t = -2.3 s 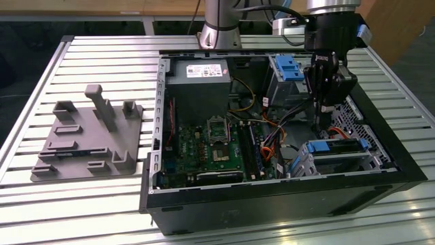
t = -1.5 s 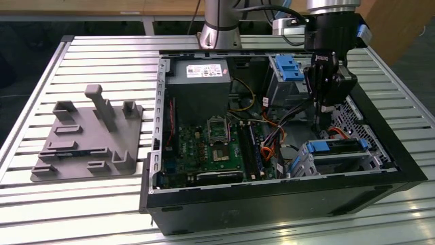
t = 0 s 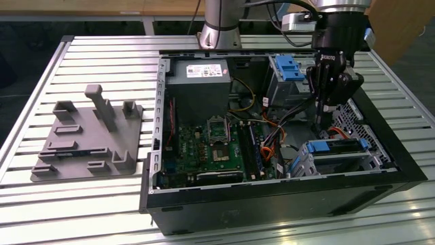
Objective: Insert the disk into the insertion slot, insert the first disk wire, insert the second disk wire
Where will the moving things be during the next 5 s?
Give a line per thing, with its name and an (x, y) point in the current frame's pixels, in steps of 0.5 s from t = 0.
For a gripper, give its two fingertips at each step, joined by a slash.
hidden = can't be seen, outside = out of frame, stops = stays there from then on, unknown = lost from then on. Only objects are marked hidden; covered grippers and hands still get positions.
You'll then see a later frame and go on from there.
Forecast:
gripper: (321, 124)/(322, 124) (323, 123)/(325, 123) (323, 121)/(324, 122) (327, 119)/(328, 120) (332, 118)/(333, 119) (332, 118)/(333, 119) (328, 119)/(329, 120) (324, 119)/(326, 120) stops

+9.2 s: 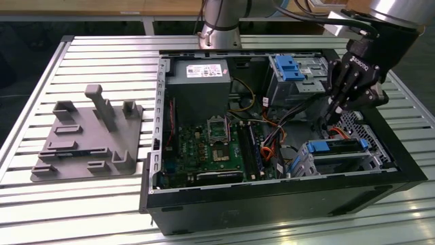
gripper: (328, 120)/(330, 121) (332, 125)/(333, 127) (334, 130)/(335, 131) (335, 130)/(336, 131) (335, 130)/(336, 131) (335, 130)/(336, 131) (334, 129)/(337, 132) stops

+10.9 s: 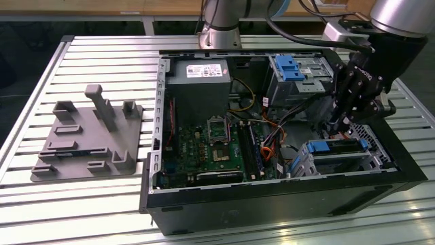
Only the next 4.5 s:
gripper: (334, 122)/(339, 130) (335, 120)/(340, 128) (339, 114)/(345, 122) (331, 114)/(336, 121) (329, 114)/(334, 122) (329, 115)/(334, 123) (328, 116)/(333, 124) (327, 119)/(332, 126) (324, 119)/(330, 127) (323, 119)/(329, 127)

